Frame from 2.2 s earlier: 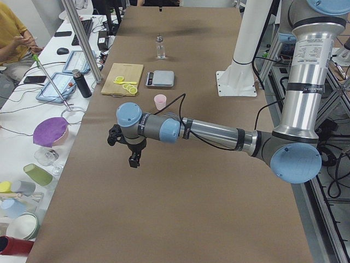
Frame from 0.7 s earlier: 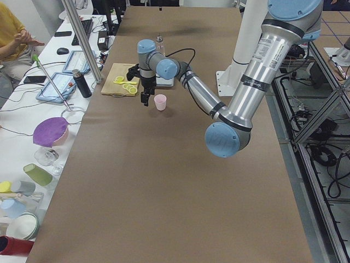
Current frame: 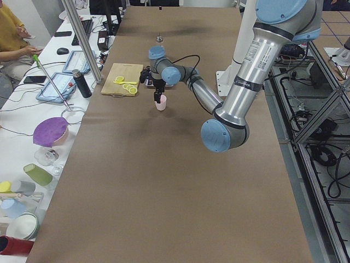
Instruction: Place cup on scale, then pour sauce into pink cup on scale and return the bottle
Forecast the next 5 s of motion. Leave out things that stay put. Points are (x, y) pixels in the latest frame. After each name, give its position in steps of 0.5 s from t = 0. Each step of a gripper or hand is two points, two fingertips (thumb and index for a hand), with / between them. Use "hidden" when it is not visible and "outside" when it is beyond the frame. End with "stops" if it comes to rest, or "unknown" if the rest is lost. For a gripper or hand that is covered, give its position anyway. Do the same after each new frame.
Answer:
pink plastic cup: (160, 102) (160, 102) (160, 102) (160, 102) (160, 102) (160, 100) (160, 96) (159, 91) (159, 79) (159, 67) (160, 66)
reacher stick with green handle: (56, 89) (56, 89) (56, 89) (56, 89) (55, 88) (47, 72) (33, 43) (19, 15) hidden hidden hidden
hand on the left: (36, 48)/(42, 50) (30, 47)/(34, 49) (25, 46)/(27, 48) (27, 49)/(30, 52) (29, 52)/(33, 55) (29, 49)/(34, 52) (28, 40)/(34, 43) (28, 32)/(34, 34) (40, 38)/(45, 36) (53, 43)/(57, 38) outside
hand on the right: (25, 32)/(31, 36) (32, 39)/(37, 42) (39, 45)/(43, 48) (40, 46)/(44, 48) (41, 46)/(45, 48) (41, 46)/(45, 48) (41, 46)/(45, 47) (40, 45)/(45, 47) (38, 43)/(43, 47) (36, 42)/(40, 47) outside
robot's left gripper: (159, 104)/(162, 94) (159, 107)/(162, 98) (160, 107)/(162, 99) (159, 107)/(161, 99) (159, 107)/(160, 101) (159, 105)/(160, 102) (159, 102)/(159, 102) (159, 88)/(159, 88) (159, 72)/(159, 72) (160, 67)/(160, 67) (159, 70)/(159, 70)
robot's right gripper: (161, 10)/(161, 6) (161, 10)/(161, 5) (161, 9)/(161, 5) (161, 9)/(161, 5) (161, 9)/(161, 5) (161, 9)/(161, 5) (161, 9)/(161, 5) (160, 9)/(160, 5) (159, 10)/(158, 5) (161, 14)/(158, 10) (164, 18)/(160, 14)

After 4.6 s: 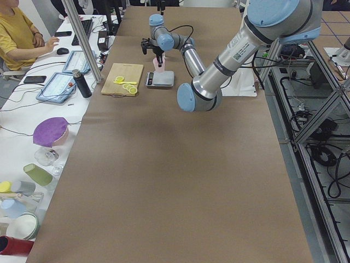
pink plastic cup: (159, 64) (160, 66) (162, 69) stops
hand on the left: (56, 44)/(59, 39) outside outside outside outside outside outside outside outside (33, 57)/(36, 60) (55, 52)/(60, 53)
robot's left gripper: (160, 67)/(160, 67) (160, 71)/(160, 71) (164, 72)/(164, 72) (163, 73)/(163, 73) (163, 74)/(163, 71) (160, 76)/(161, 68) (153, 81)/(155, 72) (148, 84)/(151, 75) (148, 86)/(150, 76) stops
robot's right gripper: (162, 15)/(159, 11) (164, 18)/(160, 14) (164, 20)/(160, 16) (165, 22)/(160, 19) (166, 22)/(160, 19) (168, 22)/(162, 19) (169, 22)/(163, 19) (169, 24)/(164, 19) (171, 31)/(166, 26) (174, 38)/(168, 33) (173, 45)/(168, 40)

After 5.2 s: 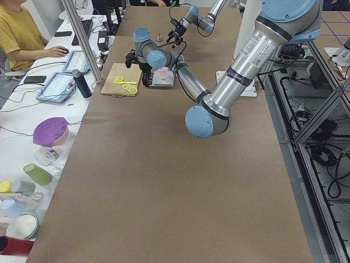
robot's right gripper: (172, 47)/(167, 42) (171, 49)/(166, 44) (169, 48)/(165, 43) (168, 50)/(163, 45) (166, 51)/(161, 45) (163, 52)/(159, 46) (163, 51)/(158, 46) (163, 50)/(158, 45) (162, 52)/(157, 46) (160, 53)/(156, 48) (159, 54)/(155, 49)

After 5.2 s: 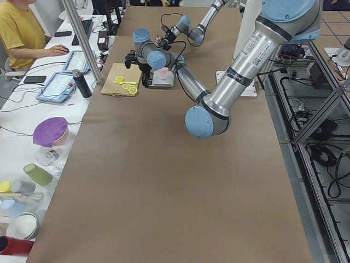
clear glass sauce bottle: (160, 48) (158, 45) (157, 42) (155, 38) (157, 39) (161, 40) (163, 43) (162, 45) (160, 48) stops
robot's left gripper: (147, 88)/(149, 78) (147, 87)/(149, 78) (146, 87)/(148, 78) (140, 99)/(144, 90) (135, 118)/(141, 107) (138, 134)/(145, 122) (140, 142)/(148, 131) (142, 147)/(150, 135) stops
robot's right gripper: (158, 53)/(155, 49) (157, 51)/(154, 47) (154, 44)/(151, 40) (154, 43)/(151, 37) (154, 49)/(151, 42) (159, 49)/(154, 42) (162, 48)/(157, 41) (160, 51)/(156, 43) (158, 54)/(153, 46) (158, 53)/(153, 46) (157, 50)/(152, 43)

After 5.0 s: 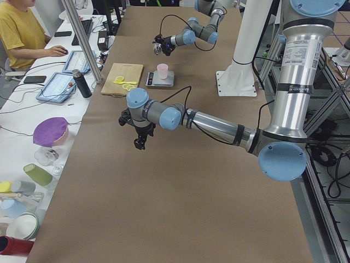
clear glass sauce bottle: (157, 48) (158, 48) (159, 48) (159, 48) (160, 46) (161, 44) (162, 42) (162, 41) (162, 39) (162, 37) (162, 36)
robot's left gripper: (143, 149)/(151, 137) (144, 148)/(152, 136) (144, 150)/(152, 138) (145, 150)/(153, 137) (145, 150)/(152, 137) (144, 150)/(152, 137) (144, 150)/(151, 137) (143, 149)/(151, 137) (142, 150)/(149, 138) (135, 161)/(144, 149) (132, 166)/(141, 154)
robot's right gripper: (157, 50)/(152, 43) (157, 49)/(152, 42) (158, 49)/(153, 42) (158, 48)/(154, 42) (158, 47)/(154, 41) (159, 43)/(155, 36) (161, 45)/(156, 37) (160, 49)/(156, 41) (160, 45)/(156, 37) (162, 45)/(158, 38) (160, 41)/(158, 35)

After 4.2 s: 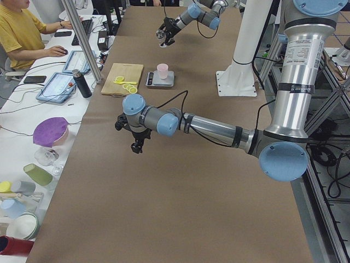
clear glass sauce bottle: (162, 38) (162, 37) (161, 35) (162, 36) (164, 39) (166, 42) (167, 44) (169, 45) (170, 45) stops
robot's left gripper: (140, 153)/(147, 141) (133, 164)/(143, 152) (131, 166)/(141, 154) (132, 165)/(142, 153) (133, 163)/(143, 151) (134, 164)/(144, 152) (138, 165)/(147, 153) stops
robot's right gripper: (160, 45)/(157, 38) (161, 43)/(158, 37) (160, 40)/(157, 34) (159, 42)/(157, 37) (159, 44)/(158, 40) (163, 47)/(161, 43) (166, 49)/(164, 45) (167, 50)/(165, 46) (168, 50)/(166, 46) (168, 51)/(166, 46) (170, 49)/(167, 44)

